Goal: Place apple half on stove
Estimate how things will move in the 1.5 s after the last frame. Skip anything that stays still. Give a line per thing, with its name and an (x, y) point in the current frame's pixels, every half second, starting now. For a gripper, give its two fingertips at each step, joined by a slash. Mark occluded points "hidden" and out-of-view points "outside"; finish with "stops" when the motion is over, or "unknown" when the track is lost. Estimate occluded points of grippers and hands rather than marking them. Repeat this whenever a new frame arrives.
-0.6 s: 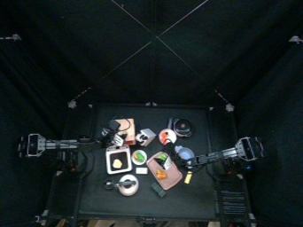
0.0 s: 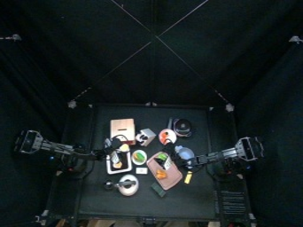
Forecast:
robot's left gripper: (125, 143)/(130, 152) (124, 152)/(126, 162) stops

